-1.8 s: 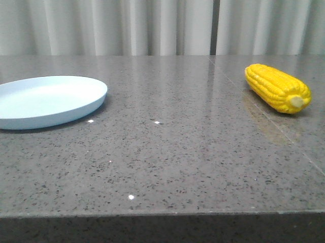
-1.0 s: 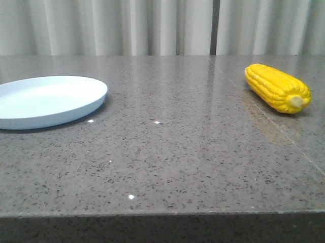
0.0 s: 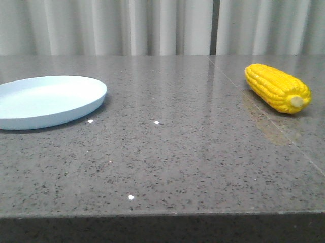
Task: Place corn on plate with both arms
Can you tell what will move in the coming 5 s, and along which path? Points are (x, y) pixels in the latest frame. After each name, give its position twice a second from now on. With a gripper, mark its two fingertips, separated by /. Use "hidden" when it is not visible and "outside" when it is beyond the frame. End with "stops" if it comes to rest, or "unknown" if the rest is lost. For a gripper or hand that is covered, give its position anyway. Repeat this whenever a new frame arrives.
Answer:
light blue plate: (42, 102) (42, 102) (42, 102) (42, 102) (42, 102) (42, 102) (84, 91) (143, 88) (151, 108) stops
robot's left gripper: outside outside outside outside outside/(1, 87) outside (21, 55)/(22, 55) (94, 87)/(95, 87) (75, 64)/(98, 59) outside outside

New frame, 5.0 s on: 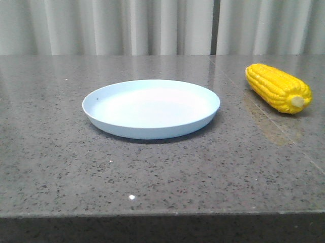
yellow corn cob: (278, 89) (278, 89) (278, 89) (280, 80) (282, 72) (246, 78) (201, 87) (168, 95) stops
robot's right gripper: outside outside outside (264, 69)/(301, 76) (263, 78)/(288, 82) (226, 27)/(254, 31) (164, 85)/(193, 87) (154, 87)/(195, 90) outside/(242, 3) outside outside

